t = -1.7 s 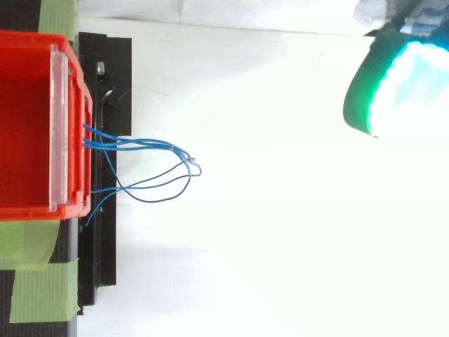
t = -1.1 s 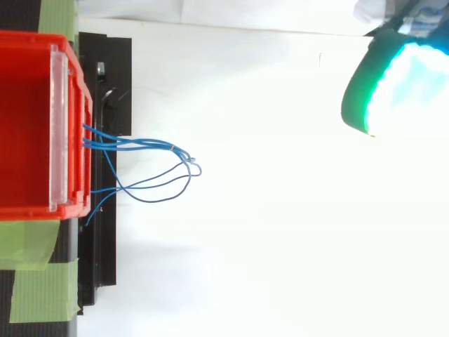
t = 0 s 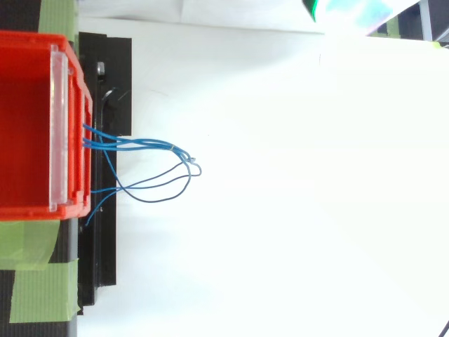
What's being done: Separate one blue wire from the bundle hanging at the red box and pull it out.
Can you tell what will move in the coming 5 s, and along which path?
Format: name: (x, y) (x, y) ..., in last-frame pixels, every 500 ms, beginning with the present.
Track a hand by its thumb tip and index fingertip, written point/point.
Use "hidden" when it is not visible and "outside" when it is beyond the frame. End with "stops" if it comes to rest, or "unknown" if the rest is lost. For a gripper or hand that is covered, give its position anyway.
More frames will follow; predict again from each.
blue wire: (149, 159) (149, 159) (149, 159) (149, 159) (149, 159) (149, 159) (149, 159) (145, 166) (144, 168) (147, 162) (144, 165)
blue wire: (146, 157) (146, 157) (146, 157) (146, 157) (146, 157) (146, 157) (146, 157) (143, 166) (143, 168) (145, 163) (143, 166)
blue wire: (143, 164) (143, 164) (143, 164) (143, 164) (143, 164) (143, 164) (143, 164) (140, 172) (139, 175) (144, 170) (142, 171)
five-fingered robot hand: (448, 158)/(335, 30) (375, 172)/(291, 70) (302, 185)/(247, 111) (259, 175)/(209, 105) (230, 176)/(179, 107) (210, 180)/(162, 112) (199, 184)/(163, 120) (188, 214)/(154, 140) (181, 219)/(144, 142) (185, 213)/(153, 146) (168, 216)/(135, 153)

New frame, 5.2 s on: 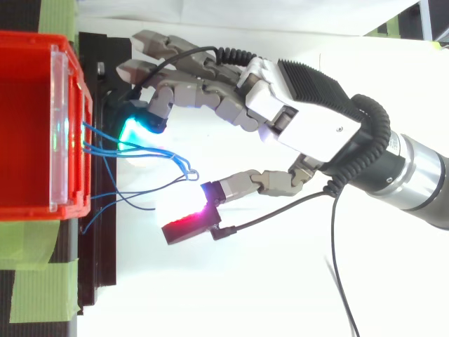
blue wire: (143, 166) (143, 164) (143, 161) (143, 161) (144, 161) (144, 161) (150, 158) (155, 160) (156, 171) (168, 178) (169, 184)
blue wire: (142, 167) (142, 164) (142, 162) (142, 163) (142, 163) (143, 163) (148, 160) (153, 163) (155, 174) (166, 182) (170, 188)
blue wire: (142, 172) (142, 171) (142, 170) (142, 170) (142, 171) (143, 171) (150, 167) (156, 167) (154, 181) (166, 190) (168, 198)
five-fingered robot hand: (161, 218)/(128, 156) (167, 216)/(134, 160) (172, 206)/(135, 146) (171, 203)/(139, 148) (169, 198)/(140, 151) (167, 192)/(139, 153) (167, 185)/(140, 153) (170, 184)/(143, 155) (178, 190)/(151, 171) (183, 195)/(160, 185) (188, 204)/(162, 205)

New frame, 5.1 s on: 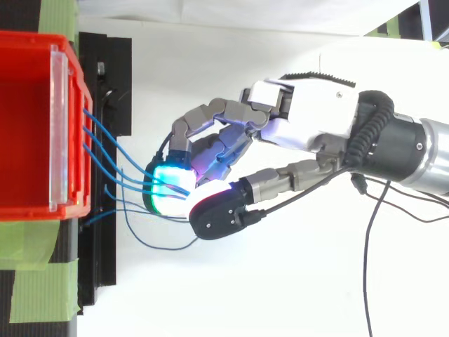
blue wire: (168, 185) (176, 187) (183, 188) (189, 189) (197, 180) (205, 157) (211, 151) (216, 155) (220, 153) (223, 149) (230, 139)
blue wire: (170, 190) (176, 191) (182, 192) (189, 192) (196, 184) (204, 160) (210, 154) (214, 158) (219, 156) (221, 151) (229, 141)
blue wire: (168, 199) (178, 202) (188, 204) (198, 203) (207, 194) (215, 172) (222, 165) (228, 167) (230, 165) (231, 162) (237, 151)
five-fingered robot hand: (189, 206)/(163, 210) (191, 205)/(166, 211) (193, 203)/(168, 211) (194, 202)/(169, 211) (203, 194)/(175, 202) (218, 174)/(187, 177) (223, 168)/(193, 170) (221, 172)/(194, 172) (224, 172)/(197, 171) (232, 167)/(202, 166) (241, 155)/(214, 152)

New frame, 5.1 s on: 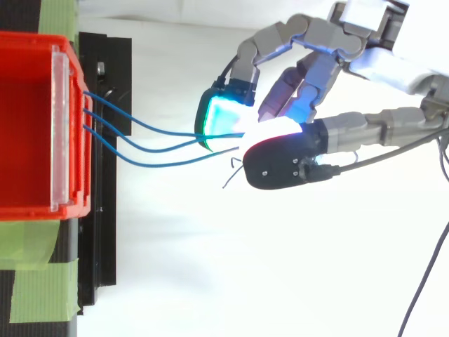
five-fingered robot hand: (243, 152)/(217, 149) (241, 145)/(215, 141) (244, 154)/(218, 145) (249, 168)/(219, 147) (248, 159)/(220, 147) (245, 155)/(218, 149) (243, 154)/(217, 150) (243, 156)/(218, 149) (244, 160)/(220, 149) (246, 164)/(222, 149) (246, 166)/(222, 149)

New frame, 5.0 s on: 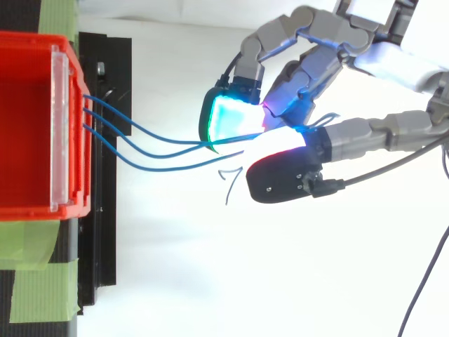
blue wire: (238, 153) (245, 156) (247, 155) (245, 156) (243, 155) (240, 155) (238, 155) (239, 155) (238, 157) stops
five-fingered robot hand: (246, 166)/(222, 149) (247, 168)/(222, 149) (256, 189)/(222, 149) (255, 173)/(223, 149) (251, 163)/(223, 150) (248, 158)/(223, 150) (245, 154)/(223, 150) (245, 158)/(223, 150) (246, 162)/(224, 150) (247, 158)/(224, 150) (247, 155)/(224, 150)

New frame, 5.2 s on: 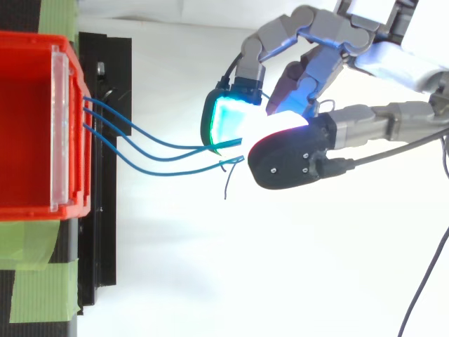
blue wire: (236, 159) (243, 155) (245, 152) (246, 150) (240, 151) stops
five-fingered robot hand: (247, 153)/(224, 150) (245, 151)/(222, 150) (244, 145)/(224, 149) (245, 145)/(225, 149) (253, 166)/(226, 149) (253, 170)/(226, 149) (252, 170)/(226, 149) stops

